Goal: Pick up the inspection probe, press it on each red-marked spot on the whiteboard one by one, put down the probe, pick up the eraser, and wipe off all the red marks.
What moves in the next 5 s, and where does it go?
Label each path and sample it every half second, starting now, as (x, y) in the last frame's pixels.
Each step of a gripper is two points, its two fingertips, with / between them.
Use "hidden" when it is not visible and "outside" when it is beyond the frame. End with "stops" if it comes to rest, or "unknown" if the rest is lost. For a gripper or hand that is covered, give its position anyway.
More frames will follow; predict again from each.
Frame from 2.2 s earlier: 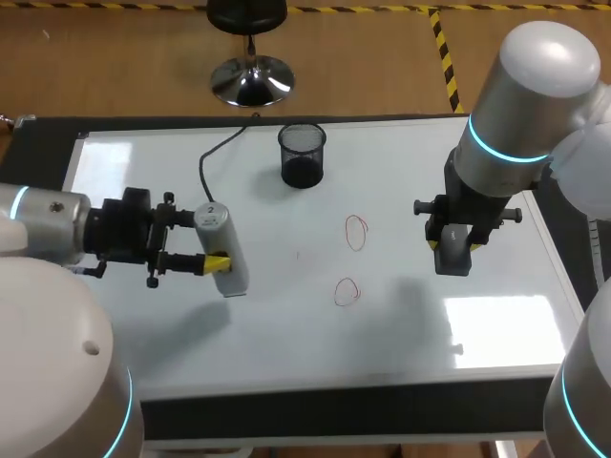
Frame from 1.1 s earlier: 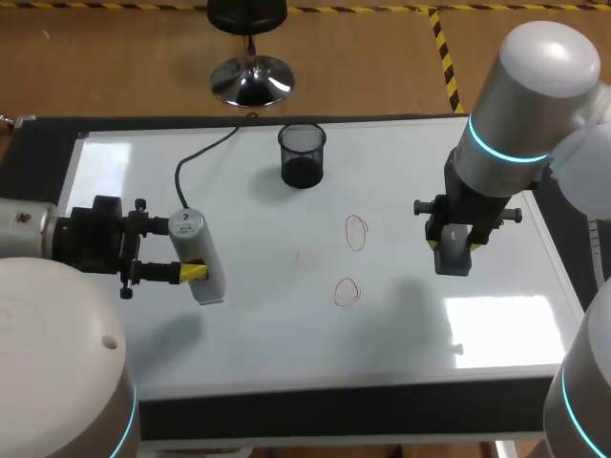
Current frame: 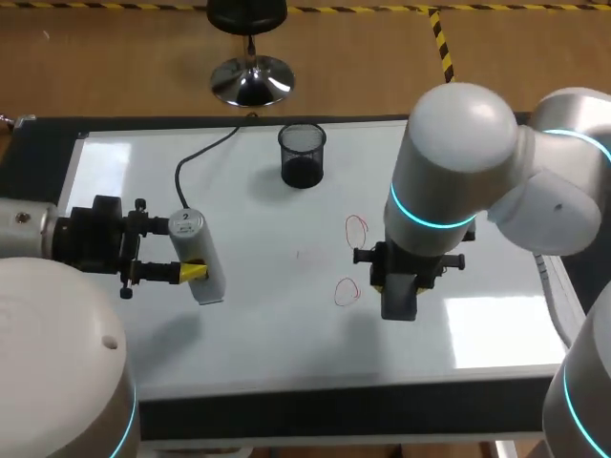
black whiteboard eraser: (399, 291) (360, 294) (336, 293) (325, 295) (316, 298) (314, 298) (324, 295) (348, 286) (345, 289) stops
robot's right gripper: (384, 287)/(413, 290) (343, 293)/(371, 293) (318, 293)/(346, 292) (307, 295)/(334, 295) (298, 299)/(324, 299) (295, 301)/(321, 301) (308, 296)/(334, 298) (334, 288)/(360, 291) (361, 281)/(387, 286) (345, 288)/(372, 290) (319, 297)/(345, 299)

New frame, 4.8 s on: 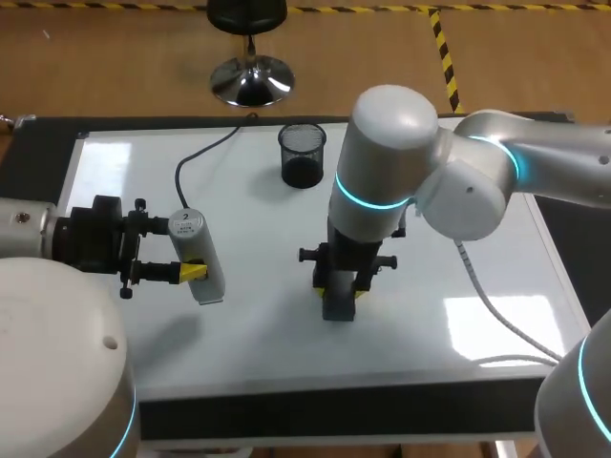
gray inspection probe: (198, 257) (198, 257) (198, 257) (198, 257) (198, 257) (198, 257) (198, 257) (198, 257) (203, 249) (219, 234) (243, 222)
black whiteboard eraser: (340, 294) (351, 289) (363, 283) (395, 273) (421, 259) (440, 253) (460, 246) (479, 240) stops
robot's left gripper: (208, 235)/(207, 264) (208, 235)/(207, 264) (208, 235)/(207, 264) (208, 235)/(207, 264) (208, 235)/(207, 264) (208, 235)/(207, 264) (208, 235)/(207, 264) (208, 235)/(207, 264) (215, 228)/(214, 255) (228, 212)/(230, 239) (255, 201)/(255, 227)
robot's right gripper: (324, 294)/(350, 296) (324, 295)/(350, 298) (347, 285)/(373, 288) (379, 274)/(405, 277) (404, 260)/(430, 262) (425, 250)/(452, 250) (455, 243)/(482, 242) (460, 244)/(486, 244) stops

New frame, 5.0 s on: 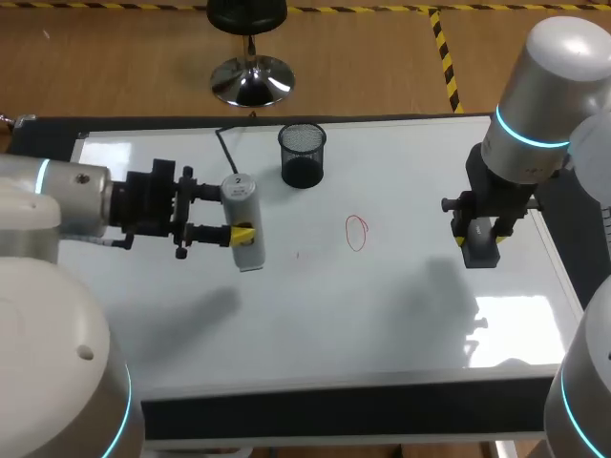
gray inspection probe: (243, 222) (271, 205) (302, 197) (327, 195) (334, 198) (340, 199) (345, 198) (351, 198) stops
robot's left gripper: (255, 201)/(255, 227) (282, 185)/(281, 210) (311, 178)/(310, 201) (337, 176)/(335, 199) (345, 180)/(342, 201) (350, 181)/(348, 203) (355, 180)/(353, 201) (362, 181)/(360, 201) (364, 186)/(363, 206) stops

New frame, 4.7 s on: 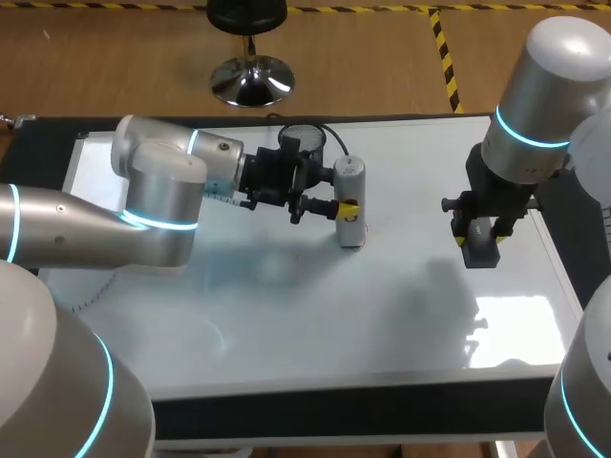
gray inspection probe: (349, 201) (351, 202) (351, 202) (351, 202) (352, 201) (354, 194) (349, 184) (337, 175) (317, 171) (291, 171) (255, 175)
robot's left gripper: (359, 188)/(359, 208) (361, 189)/(360, 210) (361, 189)/(360, 210) (361, 189)/(360, 210) (363, 186)/(361, 207) (367, 178)/(364, 200) (361, 167)/(358, 189) (348, 157)/(345, 179) (329, 155)/(325, 178) (306, 153)/(302, 176) (266, 155)/(263, 180)

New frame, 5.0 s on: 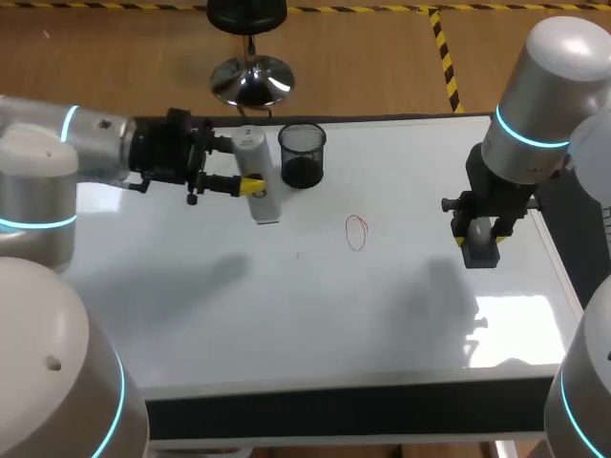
gray inspection probe: (256, 175) (242, 180) (235, 183) stops
black whiteboard eraser: (479, 240) (479, 240) (479, 240) (478, 242) (453, 244) (420, 244) (387, 244) (356, 243) (338, 244) (325, 244) (323, 243)
robot's left gripper: (268, 155)/(265, 180) (249, 161)/(247, 186) stops
robot's right gripper: (460, 243)/(487, 243) (460, 243)/(487, 243) (460, 243)/(487, 243) (460, 244)/(486, 244) (437, 246)/(463, 246) (400, 246)/(426, 245) (369, 248)/(395, 246) (338, 246)/(363, 245) (317, 247)/(342, 246) (307, 249)/(331, 249) (305, 246)/(328, 247)

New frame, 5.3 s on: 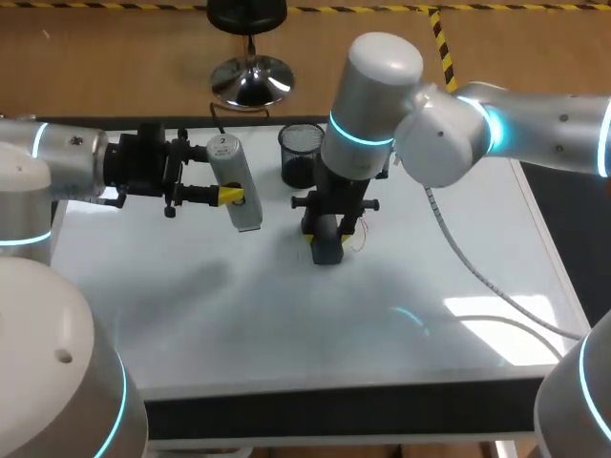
black whiteboard eraser: (327, 239) (354, 234) (362, 231) (338, 244) (327, 244) (340, 235) (370, 227) (403, 224) (429, 225) (451, 226) (464, 227)
robot's right gripper: (310, 243)/(334, 244) (337, 238)/(361, 239) (350, 231)/(374, 232) (323, 246)/(348, 246) (308, 251)/(333, 250) (324, 238)/(348, 238) (356, 229)/(380, 231) (389, 226)/(413, 229) (414, 228)/(439, 230) (433, 229)/(458, 228) (455, 234)/(479, 232)

